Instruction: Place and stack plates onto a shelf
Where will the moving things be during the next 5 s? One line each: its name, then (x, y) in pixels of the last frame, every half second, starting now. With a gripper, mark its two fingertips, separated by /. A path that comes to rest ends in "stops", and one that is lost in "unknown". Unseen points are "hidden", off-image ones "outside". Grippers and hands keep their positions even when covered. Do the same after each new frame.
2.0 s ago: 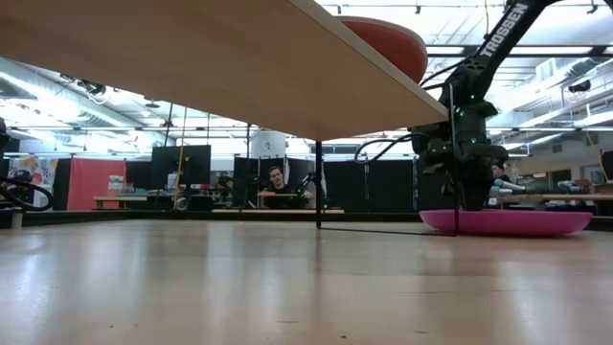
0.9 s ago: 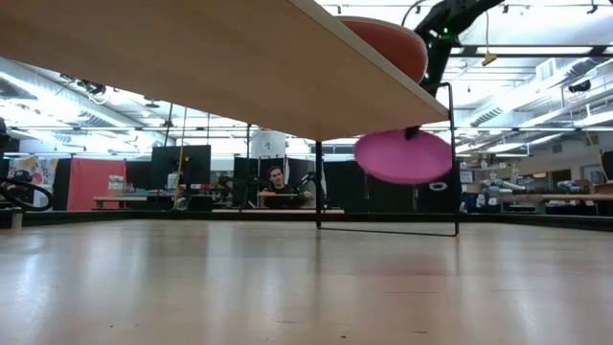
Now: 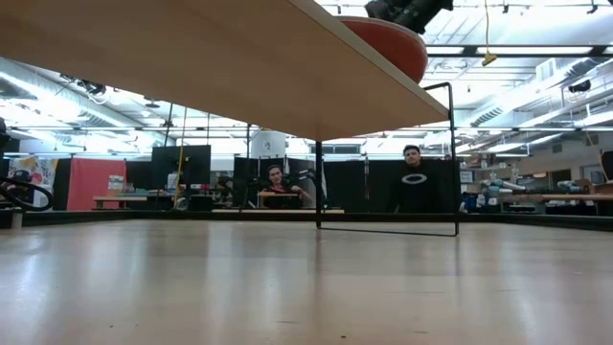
pink plate: hidden (324, 28) (340, 13) (348, 26) (351, 35) (346, 46) stops
robot's left gripper: (189, 22)/outside (189, 22)/outside (189, 22)/outside (189, 23)/(175, 0) (188, 23)/(175, 1) (188, 23)/(175, 1) (188, 23)/(175, 1) (168, 7)/outside (146, 23)/(128, 2) (149, 42)/(134, 24) (153, 42)/(142, 24)
robot's right gripper: (363, 67)/(363, 68) (346, 39)/(346, 40) (353, 26)/(353, 27) (361, 53)/(361, 54) (357, 63)/(357, 65) (356, 61)/(356, 66) (344, 54)/(346, 65) (357, 48)/(359, 57) (372, 20)/(372, 29) (403, 14)/(401, 24) (440, 6)/(437, 17)

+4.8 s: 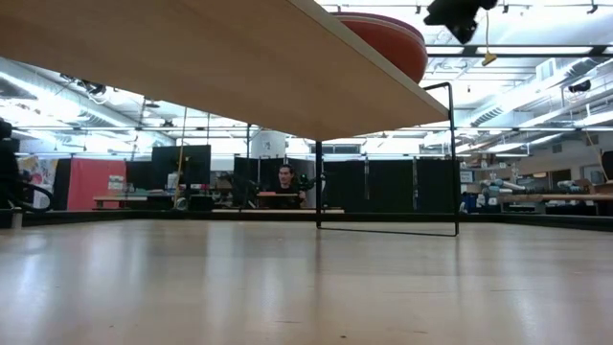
robot's left gripper: (153, 43)/(142, 26) (165, 57)/(156, 41) (169, 70)/(160, 55) (169, 71)/(160, 56) (169, 71)/(160, 57) (169, 71)/(160, 57) (169, 72)/(160, 56) (169, 73)/(160, 58) stops
robot's right gripper: (428, 10)/(425, 20) outside/(450, 8) outside outside outside (496, 14)/(489, 25) (479, 46)/(473, 56) (481, 52)/(475, 62) (480, 72)/(474, 80) (480, 82)/(475, 89) (506, 68)/(495, 77)

